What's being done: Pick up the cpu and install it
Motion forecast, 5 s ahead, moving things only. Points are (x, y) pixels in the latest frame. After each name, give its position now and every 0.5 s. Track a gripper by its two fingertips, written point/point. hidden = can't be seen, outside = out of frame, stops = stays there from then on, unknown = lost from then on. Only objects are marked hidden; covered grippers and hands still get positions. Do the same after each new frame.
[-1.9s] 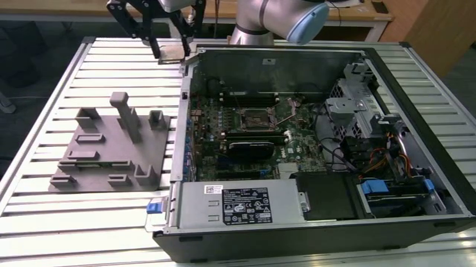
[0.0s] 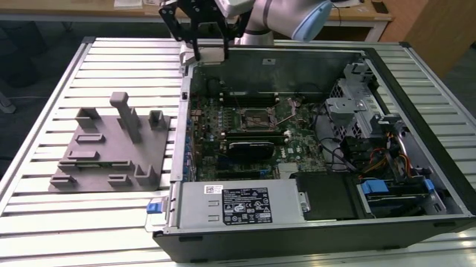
silver square CPU: (212, 55) (220, 59) (227, 62) (234, 66) (241, 70) (247, 74) (252, 78) (256, 81) (259, 85) (260, 88) (260, 92)
gripper: (224, 64)/(200, 65) (231, 67)/(208, 68) (238, 71)/(215, 72) (245, 74)/(222, 75) (251, 78)/(229, 79) (256, 81)/(235, 82) (261, 85)/(240, 86) (265, 88)/(244, 89) (268, 91)/(247, 92) (269, 94)/(249, 95) (269, 97)/(249, 98)

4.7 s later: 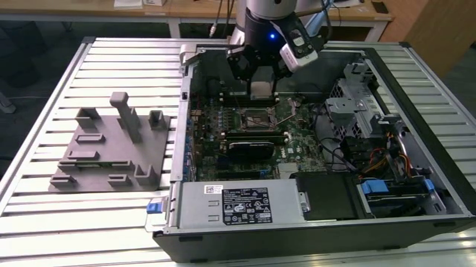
silver square CPU: (260, 90) (260, 93) (260, 96) (260, 98) (260, 101) (260, 103) stops
gripper: (269, 95)/(249, 96) (269, 98)/(249, 99) (268, 101)/(249, 102) (268, 104)/(249, 105) (268, 107)/(248, 108) (268, 109)/(249, 110) stops

